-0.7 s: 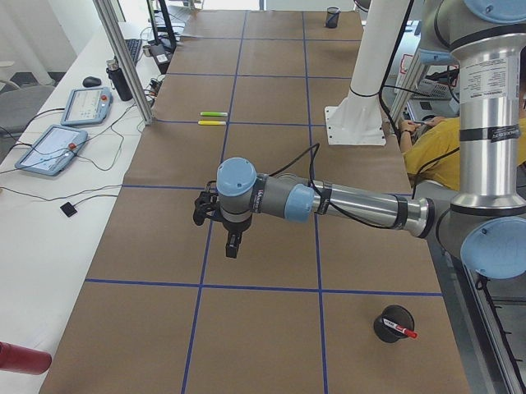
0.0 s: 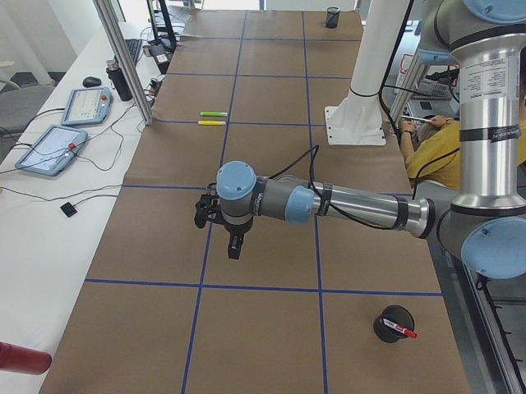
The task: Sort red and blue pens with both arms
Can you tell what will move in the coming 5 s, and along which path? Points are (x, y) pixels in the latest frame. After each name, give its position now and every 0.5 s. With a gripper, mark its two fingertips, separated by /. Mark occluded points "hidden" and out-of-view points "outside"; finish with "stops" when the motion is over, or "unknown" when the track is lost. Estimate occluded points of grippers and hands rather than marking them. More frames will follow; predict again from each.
robot's left gripper: (236, 254)/(242, 226) (238, 258)/(243, 230) (241, 261)/(246, 233) (240, 262)/(246, 234) (243, 272)/(251, 244) stops
robot's right gripper: outside (265, 1)/outside (256, 15)/(258, 7) (261, 16)/(261, 8) (265, 15)/(265, 7) stops

